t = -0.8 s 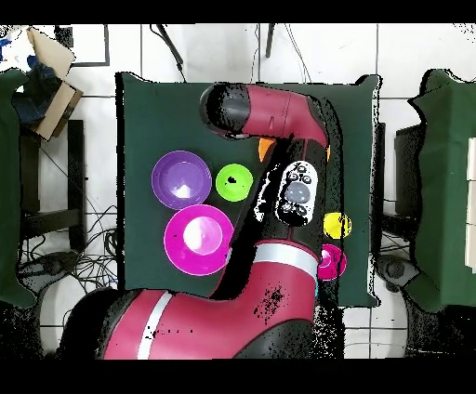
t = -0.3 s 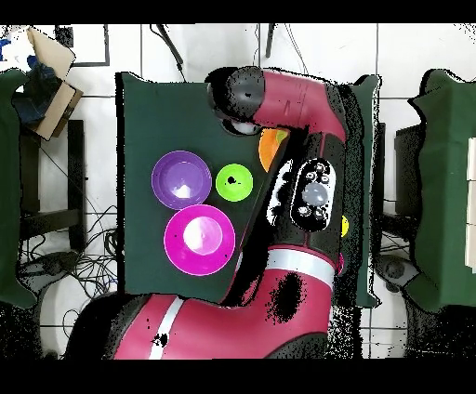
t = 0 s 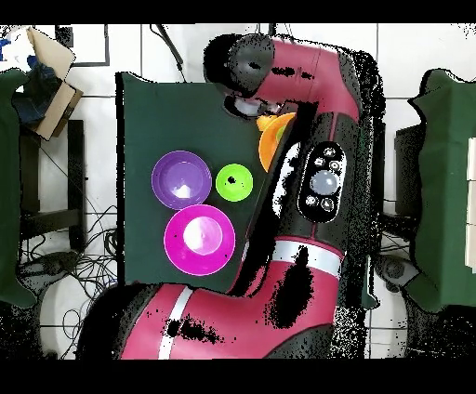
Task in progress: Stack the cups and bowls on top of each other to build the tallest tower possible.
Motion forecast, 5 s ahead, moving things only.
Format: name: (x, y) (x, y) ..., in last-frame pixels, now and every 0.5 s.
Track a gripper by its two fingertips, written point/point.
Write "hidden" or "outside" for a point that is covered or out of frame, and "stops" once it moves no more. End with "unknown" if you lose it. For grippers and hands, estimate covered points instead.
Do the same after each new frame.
gripper: (255, 97)/(271, 102) (248, 70)/(264, 75) (236, 70)/(251, 74) (232, 79)/(247, 82) (234, 81)/(247, 84) (236, 83)/(249, 86) (238, 86)/(251, 88) (238, 86)/(251, 88) (240, 90)/(253, 91) (241, 89)/(254, 90) (241, 101)/(255, 102)

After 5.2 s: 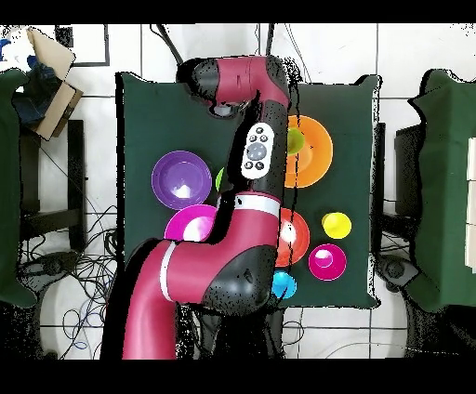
large orange bowl: (297, 152) (299, 156) (302, 164) (302, 164) (302, 164) (303, 165) (303, 166) (303, 166) (303, 166) (304, 167) (305, 172)
small green cup: (292, 141) (293, 145) (295, 154) (295, 155) (295, 155) hidden hidden hidden (295, 156) (296, 158) (297, 163)
gripper: (242, 101)/(255, 102) (249, 105)/(262, 106) (254, 113)/(267, 115) (254, 113)/(266, 115) (254, 114)/(266, 116) (253, 115)/(266, 117) (260, 111)/(274, 114) (279, 107)/(293, 109) (282, 111)/(295, 113) (269, 123)/(282, 127) (264, 138)/(277, 143)

